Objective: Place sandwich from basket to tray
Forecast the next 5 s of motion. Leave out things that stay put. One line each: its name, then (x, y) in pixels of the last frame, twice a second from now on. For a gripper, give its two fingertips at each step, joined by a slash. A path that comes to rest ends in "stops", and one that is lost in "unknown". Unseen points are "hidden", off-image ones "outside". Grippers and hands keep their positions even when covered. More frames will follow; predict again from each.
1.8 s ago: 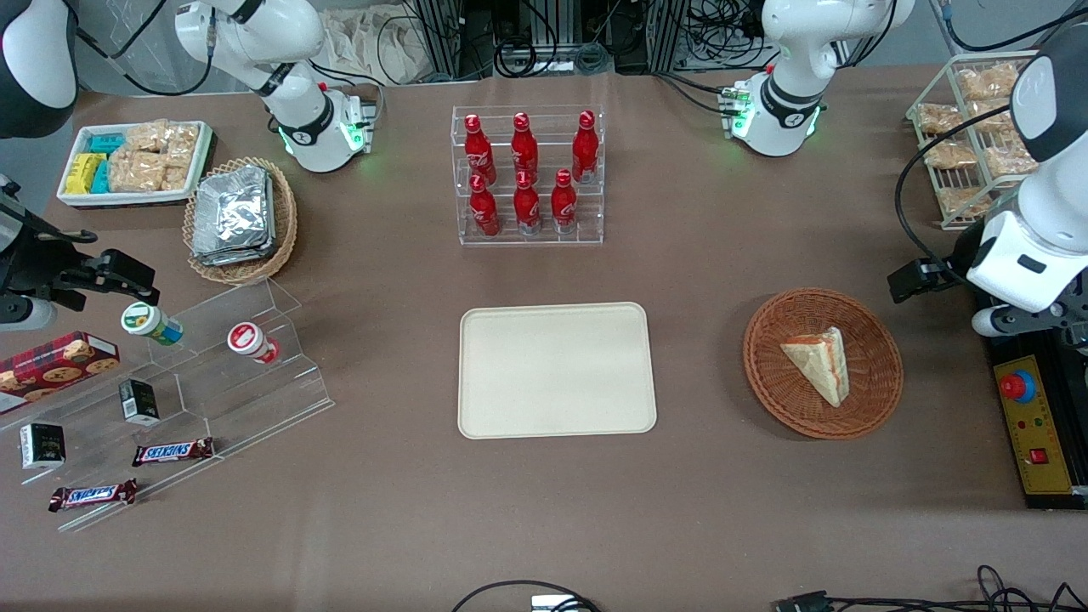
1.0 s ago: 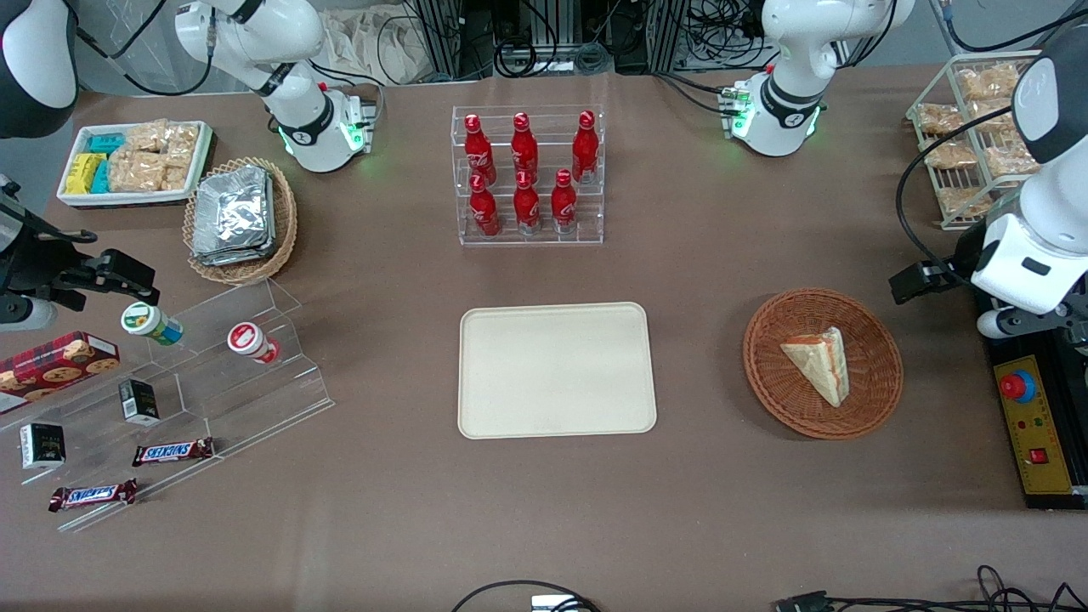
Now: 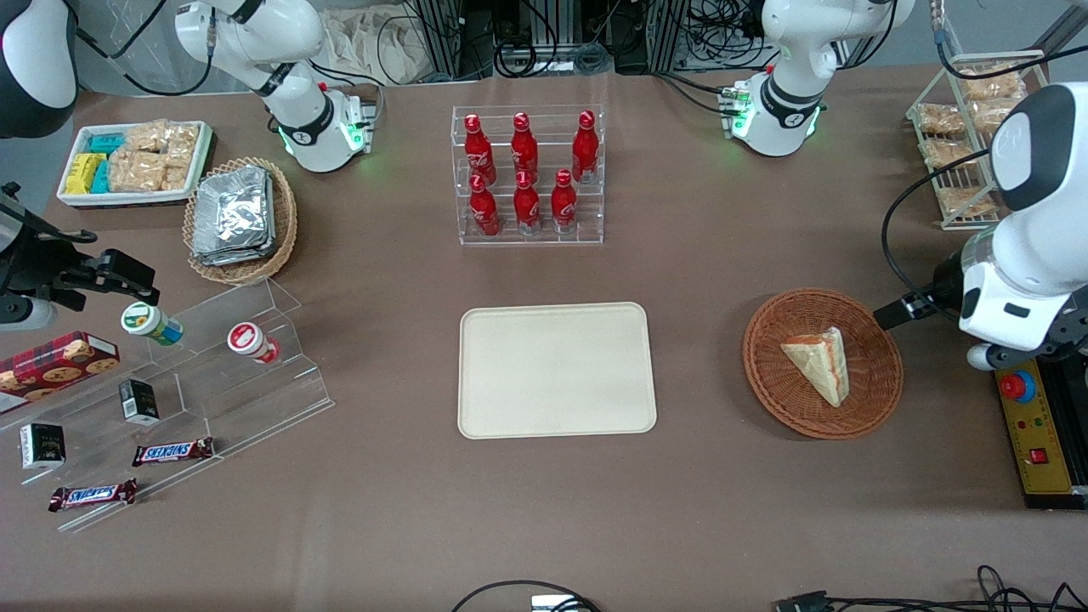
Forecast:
triangular wrapped sandwich: (819, 362) (819, 362) (819, 362) (819, 362) (819, 363) (830, 361) (867, 351) (882, 336) (866, 324) (764, 331) (709, 343)
gripper: (881, 321)/(937, 296) (848, 354)/(894, 329) (824, 372)/(863, 346) (809, 377)/(844, 351) (812, 372)/(825, 362) (818, 366)/(826, 360) (875, 356)/(882, 352) (895, 332)/(904, 328) (868, 323)/(878, 321) (756, 323)/(766, 321) (673, 338)/(683, 338)

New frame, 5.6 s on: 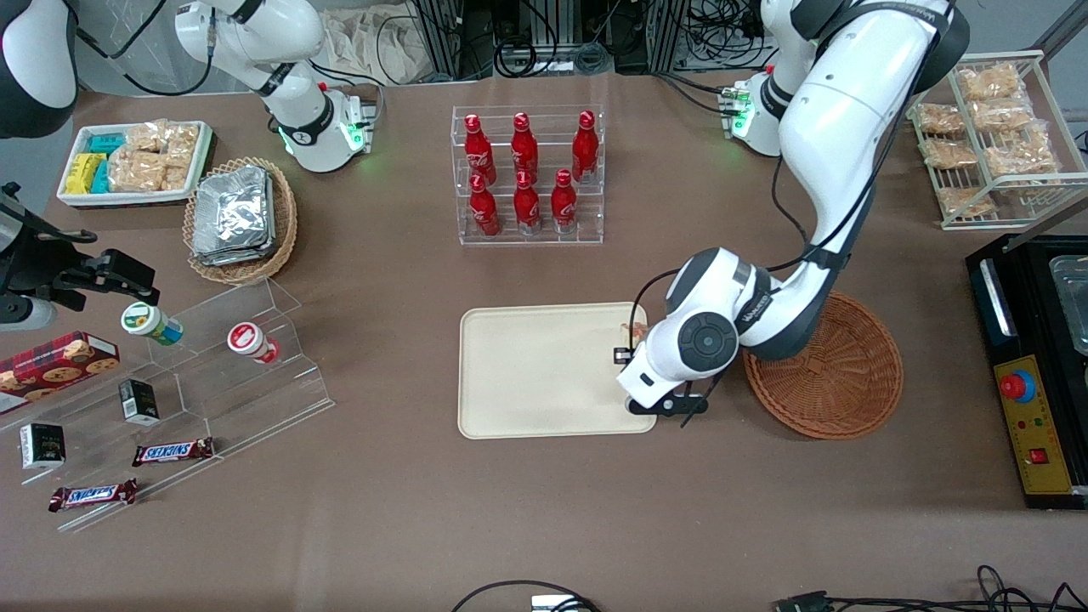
triangular wrapped sandwich: (646, 359) (627, 357) stops
gripper: (637, 358)/(645, 358) (618, 352)/(626, 352) (620, 355)/(631, 356) (607, 356)/(648, 357) (611, 351)/(658, 351) (642, 335)/(692, 333) (702, 307)/(754, 301) (777, 287)/(834, 280) (852, 275)/(915, 270) (896, 270)/(963, 262) (896, 280)/(962, 273)

